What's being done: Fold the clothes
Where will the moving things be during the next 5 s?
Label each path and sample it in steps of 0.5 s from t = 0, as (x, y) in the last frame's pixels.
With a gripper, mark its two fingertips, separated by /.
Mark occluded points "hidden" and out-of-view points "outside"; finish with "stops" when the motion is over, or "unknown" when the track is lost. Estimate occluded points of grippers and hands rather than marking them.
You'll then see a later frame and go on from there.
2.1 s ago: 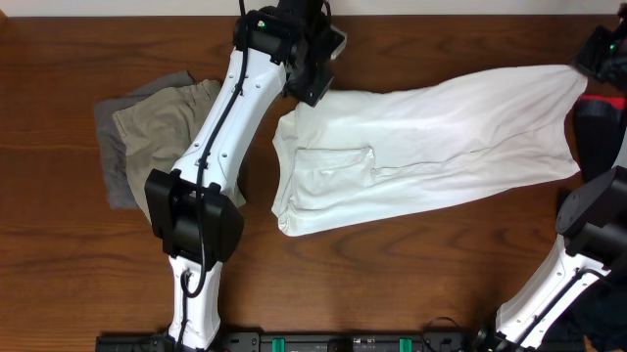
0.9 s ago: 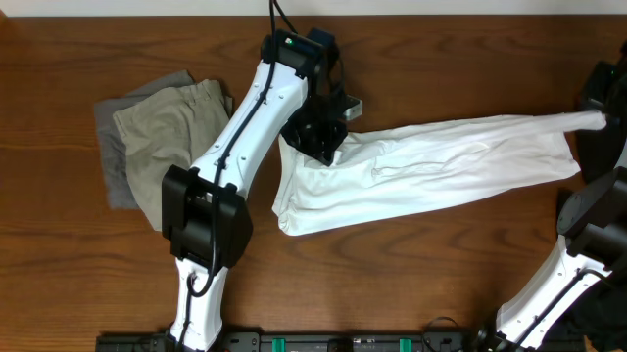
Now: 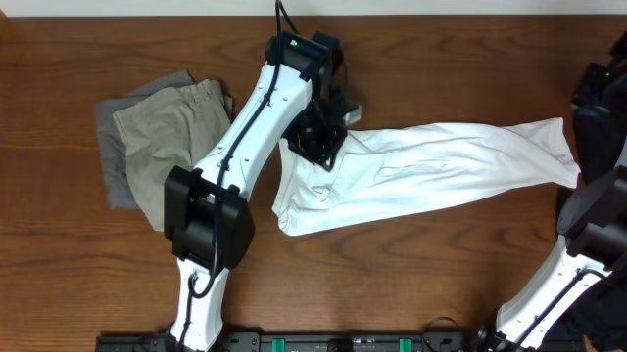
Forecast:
white pants: (411, 172) (409, 171) (409, 171) (394, 165) (391, 164) (391, 162) (402, 154) (408, 145) stops
robot's left gripper: (318, 160)/(330, 167) (293, 133)/(311, 140) (306, 140)/(307, 141) (270, 133)/(271, 133) (274, 132)/(275, 132) (274, 132)/(275, 132) (275, 129)/(276, 129) stops
robot's right gripper: (571, 103)/(594, 114) (529, 111)/(550, 124) (524, 111)/(545, 124) (537, 119)/(560, 129) (525, 142)/(538, 148) (532, 133)/(532, 133) (558, 122)/(558, 122) (570, 95)/(570, 95) (552, 110)/(566, 123) (559, 135)/(572, 147) (556, 143)/(556, 144)

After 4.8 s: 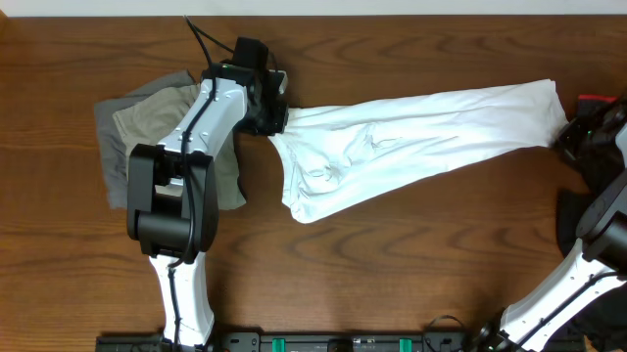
white pants: (409, 142) (412, 139) (415, 137) (416, 135) (414, 137) (411, 139) (417, 134) (425, 129) (421, 131) (417, 135) (415, 136)
robot's right gripper: (553, 147)/(562, 156) (553, 136)/(553, 136) (587, 51)/(587, 51) (552, 28)/(552, 28) (579, 67)/(579, 67) (577, 90)/(577, 90) (576, 61)/(576, 61) (539, 22)/(539, 22) (542, 42)/(542, 42) (579, 76)/(579, 76) (548, 70)/(560, 79)

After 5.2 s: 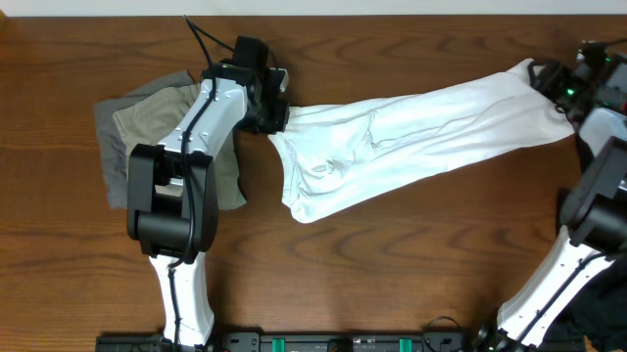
white pants: (415, 136) (415, 136) (414, 136) (412, 137) (422, 147) (427, 150) (427, 149) (424, 148) (422, 147) (410, 149) (395, 152)
robot's left gripper: (279, 125)/(280, 125) (268, 126)/(291, 129) (265, 96)/(291, 100) (256, 76)/(286, 82) (256, 77)/(286, 83) (256, 77)/(286, 84) (256, 77)/(286, 84) (257, 78)/(287, 85) (249, 78)/(280, 84) (242, 86)/(273, 94) (242, 87)/(274, 94)
robot's right gripper: (530, 63)/(547, 75) (531, 73)/(553, 84) (533, 86)/(556, 95) (537, 103)/(537, 103) (571, 117)/(571, 117) (564, 109)/(595, 124) (551, 127)/(570, 137) (562, 121)/(562, 121) (542, 87)/(542, 87) (438, 121)/(438, 121) (396, 141)/(417, 137)

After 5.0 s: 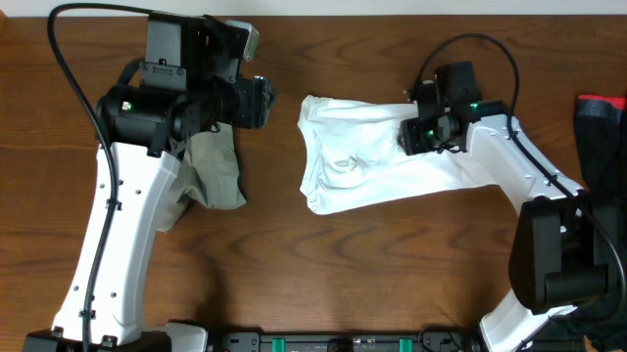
robot's left gripper: (242, 87)/(274, 94) (241, 87)/(274, 94) (241, 87)/(274, 94) (241, 87)/(274, 94) (241, 87)/(273, 94) (240, 98)/(273, 105) (271, 133)/(298, 137) (286, 148)/(312, 150) (291, 145)/(320, 144) (305, 155)/(332, 151) (339, 162)/(340, 162)
robot's right gripper: (396, 141)/(417, 137) (434, 134)/(451, 137) (454, 142)/(456, 143) (408, 103)/(408, 103) (434, 138)/(434, 138) (385, 162)/(385, 162) (428, 150)/(428, 150) (405, 199)/(405, 199) (419, 143)/(442, 144) (424, 137)/(447, 139) (424, 138)/(447, 140)

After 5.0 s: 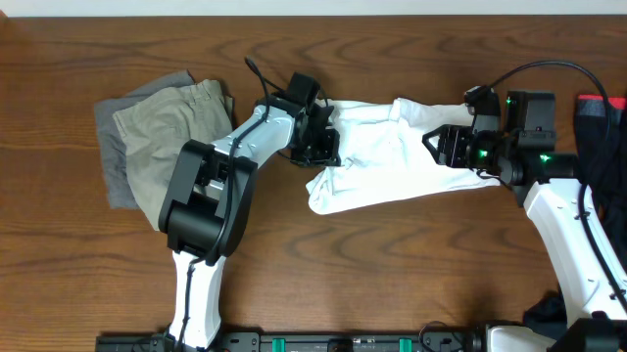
white pants: (400, 152) (343, 162) stops
robot's left gripper: (339, 162)/(340, 162) (282, 153)/(283, 153) (325, 139)/(326, 140) (367, 161)/(372, 164) (366, 158)/(389, 174) (324, 108)/(354, 124) (280, 104)/(313, 116) (281, 103)/(314, 115) stops
robot's right gripper: (424, 138)/(447, 140) (425, 135)/(447, 137) (425, 134)/(447, 136) (425, 134)/(447, 136) (428, 136)/(452, 139) (408, 129)/(429, 130) (350, 145)/(367, 146) (347, 151)/(363, 145) (350, 173)/(364, 153) (352, 160)/(367, 140) (356, 166)/(371, 143)

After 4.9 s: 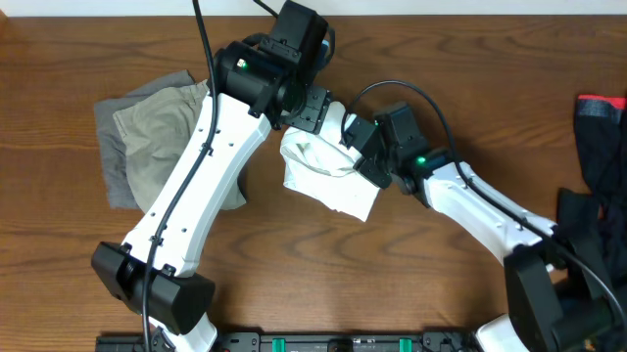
robot's right gripper: (357, 164)/(373, 142) (348, 173)/(362, 149) (355, 140)/(355, 140) (416, 113)/(419, 111) (366, 159)/(382, 147) (379, 142)/(401, 134) (349, 167)/(369, 170) (337, 151)/(343, 154) (385, 121)/(385, 121) (414, 111)/(424, 114) (385, 140)/(403, 147)

